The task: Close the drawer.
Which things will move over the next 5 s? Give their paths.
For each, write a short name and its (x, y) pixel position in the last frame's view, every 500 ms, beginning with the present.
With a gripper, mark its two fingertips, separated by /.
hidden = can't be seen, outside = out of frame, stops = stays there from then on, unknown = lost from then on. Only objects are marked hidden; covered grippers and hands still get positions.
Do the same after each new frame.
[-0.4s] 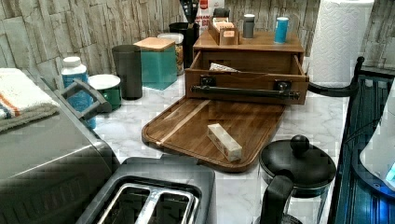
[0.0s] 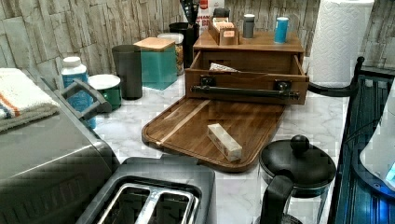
robot gripper: (193, 25)/(189, 22) (186, 44)/(183, 41) (179, 63)/(176, 60) (188, 76)/(185, 72) (206, 84)/(203, 81) (224, 92)/(222, 89) (235, 107)/(233, 103) (243, 117)/(240, 114) (242, 109)/(239, 106) (244, 105)/(241, 103) (245, 100)/(242, 97)

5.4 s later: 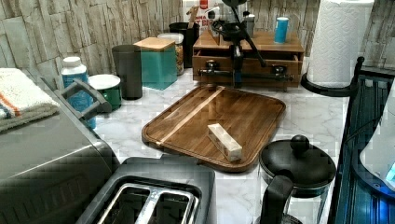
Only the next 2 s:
robot gripper: (239, 88)/(236, 85) (239, 79)/(237, 77) (239, 71)/(237, 68) (237, 50)/(235, 48) (236, 37)/(233, 35)

